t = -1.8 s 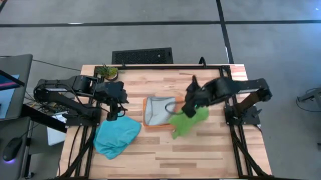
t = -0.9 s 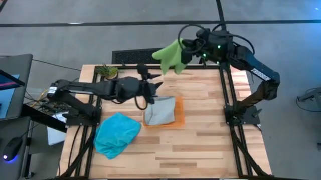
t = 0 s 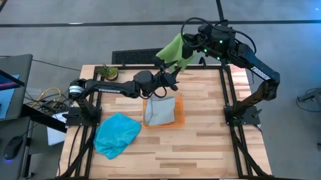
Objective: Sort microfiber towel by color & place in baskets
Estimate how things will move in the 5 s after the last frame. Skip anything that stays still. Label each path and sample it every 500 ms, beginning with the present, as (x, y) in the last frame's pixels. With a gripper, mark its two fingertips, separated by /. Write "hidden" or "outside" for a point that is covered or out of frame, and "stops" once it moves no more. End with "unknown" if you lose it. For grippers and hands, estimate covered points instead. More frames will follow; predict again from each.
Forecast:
green microfiber towel: (176, 53) (180, 53) (178, 53) (178, 51) (178, 51) (179, 55) (180, 56) (180, 59) (177, 62) (166, 66) (139, 72)
robot's left gripper: (178, 60)/(181, 66) (173, 52)/(177, 58) (172, 53)/(176, 58) (170, 54)/(174, 58) (172, 53)/(175, 56) (170, 55)/(170, 55) (167, 58)/(167, 58) (160, 59)/(160, 59) (156, 60)/(156, 60) (150, 50)/(150, 50) (149, 49)/(149, 49)
robot's right gripper: (184, 35)/(184, 35) (184, 34)/(184, 34) (185, 33)/(185, 33) (184, 33)/(184, 33) (184, 34)/(184, 33) (185, 36)/(185, 36) (189, 39)/(189, 39) (189, 43)/(189, 43) (188, 46)/(188, 45) (187, 50)/(188, 48) (176, 62)/(179, 54)

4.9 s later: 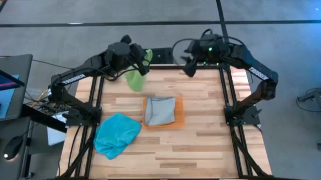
green microfiber towel: (138, 72) (141, 71) (144, 70) (151, 72) (148, 71) (144, 67) (139, 62) (137, 59) (137, 57) (140, 59) (154, 63)
robot's left gripper: (149, 50)/(149, 50) (145, 40)/(145, 40) (147, 45)/(147, 45) (147, 45)/(147, 45) (146, 44)/(146, 44) (136, 35)/(136, 35) (129, 28)/(129, 28) (128, 26)/(128, 26) (128, 24)/(128, 24) (126, 28)/(126, 28) (132, 40)/(133, 40)
robot's right gripper: (180, 58)/(184, 52) (165, 70)/(167, 62) (155, 63)/(158, 55) (151, 61)/(153, 53) (151, 67)/(152, 61) (150, 69)/(151, 65) (150, 69)/(150, 65) (149, 69)/(150, 65) (150, 69)/(150, 66) (160, 58)/(160, 58) (182, 48)/(182, 48)

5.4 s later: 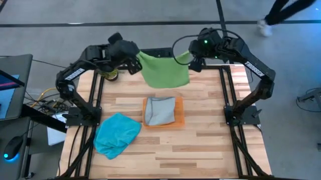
green microfiber towel: (165, 71) (167, 67) (164, 66) (162, 65) (164, 74) (162, 66) (162, 69) (163, 76) (166, 80) (167, 74) (164, 60)
robot's left gripper: (134, 50)/(134, 50) (133, 59)/(133, 59) (131, 53)/(131, 53) (132, 53)/(132, 53) (135, 61)/(135, 61) (134, 53)/(134, 53) (132, 55)/(132, 55) (133, 66)/(133, 66) (139, 79)/(139, 79) (140, 67)/(140, 67) (137, 45)/(137, 45)
robot's right gripper: (191, 51)/(191, 51) (194, 53)/(194, 53) (188, 51)/(188, 51) (188, 47)/(188, 46) (185, 59)/(185, 59) (184, 50)/(184, 50) (187, 53)/(187, 52) (186, 65)/(186, 65) (193, 73)/(193, 72) (195, 64)/(195, 64) (189, 46)/(190, 46)

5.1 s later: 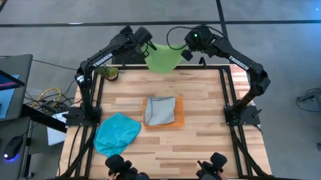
green microfiber towel: (164, 57) (165, 63) (167, 75) (169, 82) (169, 80) (169, 82) stops
robot's left gripper: (137, 41)/(137, 41) (138, 52)/(138, 52) (140, 74)/(140, 74) (142, 89)/(142, 89) (144, 83)/(144, 83) (143, 95)/(143, 95) (142, 96)/(142, 96) (140, 94)/(141, 97) (151, 85)/(152, 89) stops
robot's right gripper: (189, 42)/(189, 42) (190, 59)/(190, 59) (192, 76)/(192, 76) (192, 90)/(192, 90) (191, 82)/(191, 82) (193, 91)/(193, 91) (191, 94)/(191, 93) stops

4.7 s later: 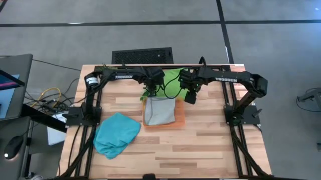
robot's left gripper: (154, 84)/(154, 87) (154, 83)/(154, 85) (150, 77)/(150, 78) (142, 74)/(142, 74) (140, 75)/(140, 76) (137, 76)/(139, 80) (136, 91)/(138, 94) (137, 92)/(139, 94) (137, 92)/(139, 94) (137, 92)/(139, 95) (138, 90)/(140, 92)
robot's right gripper: (189, 96)/(191, 91) (189, 96)/(191, 91) (189, 96)/(191, 91) (189, 96)/(191, 91) (189, 96)/(191, 91) (190, 95)/(192, 90) (191, 99)/(193, 96) (193, 91)/(195, 88) (192, 95)/(195, 92) (192, 94)/(192, 94) (187, 86)/(188, 86)

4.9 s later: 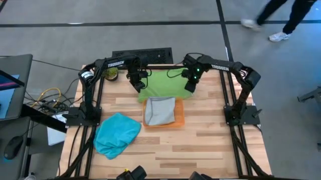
robot's left gripper: (138, 91)/(139, 93) (140, 89)/(141, 92) (146, 88)/(146, 90) (163, 83)/(163, 86) (168, 82)/(168, 85) (167, 85)/(167, 87) (161, 89)/(160, 92) (168, 86)/(167, 89) (158, 91)/(158, 94) (144, 92)/(144, 95) (138, 96)/(139, 98)
robot's right gripper: (188, 89)/(189, 88) (185, 80)/(185, 80) (182, 75)/(182, 75) stops

